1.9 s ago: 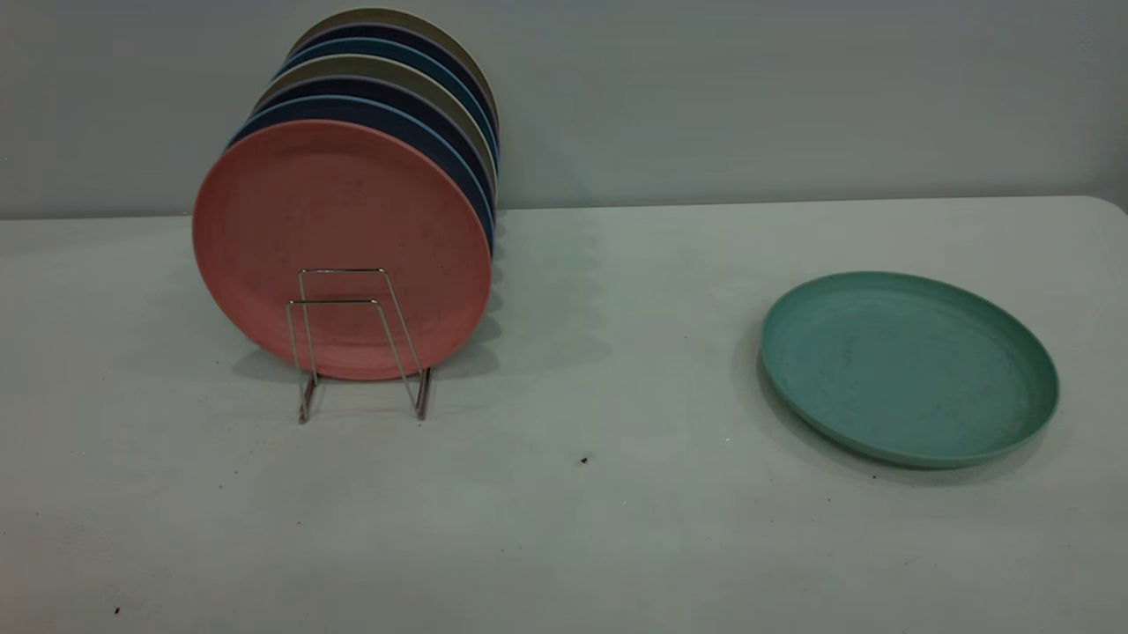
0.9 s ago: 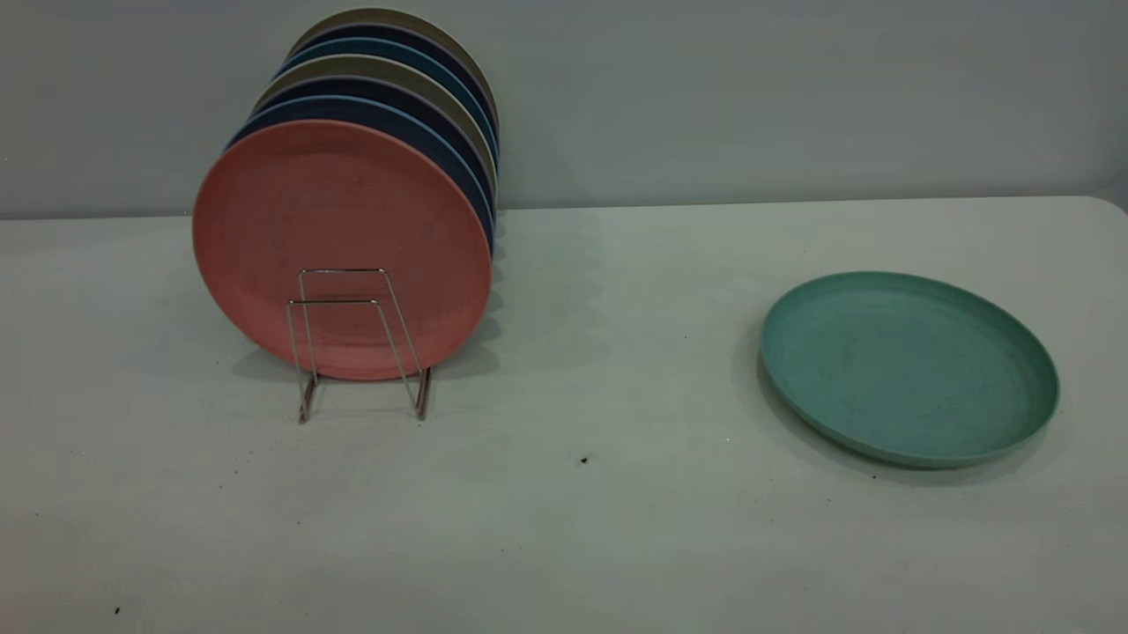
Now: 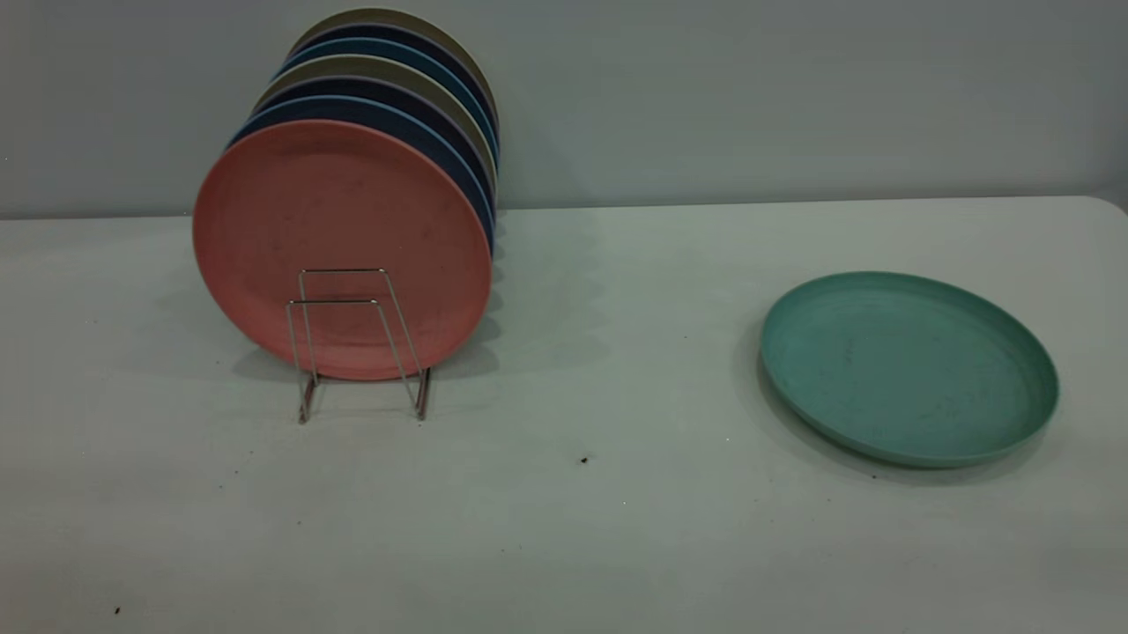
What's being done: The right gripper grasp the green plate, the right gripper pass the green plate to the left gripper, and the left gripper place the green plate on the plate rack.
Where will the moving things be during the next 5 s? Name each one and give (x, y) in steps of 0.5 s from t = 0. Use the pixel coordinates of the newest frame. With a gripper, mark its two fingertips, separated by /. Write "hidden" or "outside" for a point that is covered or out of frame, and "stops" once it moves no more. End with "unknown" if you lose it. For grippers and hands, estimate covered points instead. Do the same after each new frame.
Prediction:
green plate: (910, 368) (910, 368) (910, 368) (910, 368) (880, 362) (843, 354) (806, 347) (738, 341) (670, 335) (595, 258) (296, 93)
robot's left gripper: outside outside outside/(81, 69) (397, 220)/(462, 211) (508, 288)/(574, 285) (509, 281)/(575, 278) (529, 258)/(597, 250) (537, 316)/(599, 311) (571, 308)/(583, 307) (504, 224)/(516, 223) (226, 14)/(232, 20)
robot's right gripper: outside outside (1074, 262)/outside (1015, 316)/(1080, 347) (1032, 367)/(1083, 401) (1002, 389)/(1029, 413) (924, 378)/(925, 379) (789, 366)/(790, 367) (769, 340)/(782, 353) (852, 163)/(874, 222) (938, 35)/(967, 77)

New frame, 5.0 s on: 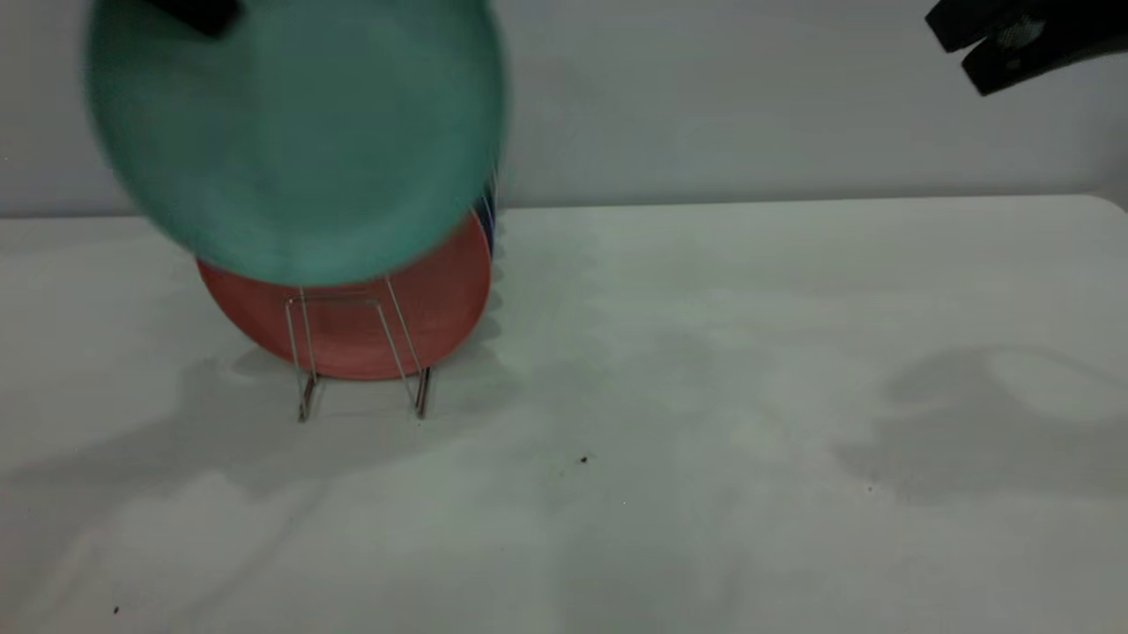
green plate: (296, 93) (236, 87) (273, 143) (291, 189) (299, 225) (307, 255) (315, 265) (323, 274) stops
robot's left gripper: (226, 14)/(232, 20) outside (237, 42)/(236, 55) (259, 104)/(257, 116) (263, 119)/(262, 150) (212, 29)/(219, 78) outside outside outside outside outside
robot's right gripper: (938, 35)/(967, 77) (1031, 185)/(1079, 210) outside outside outside outside outside outside outside outside outside

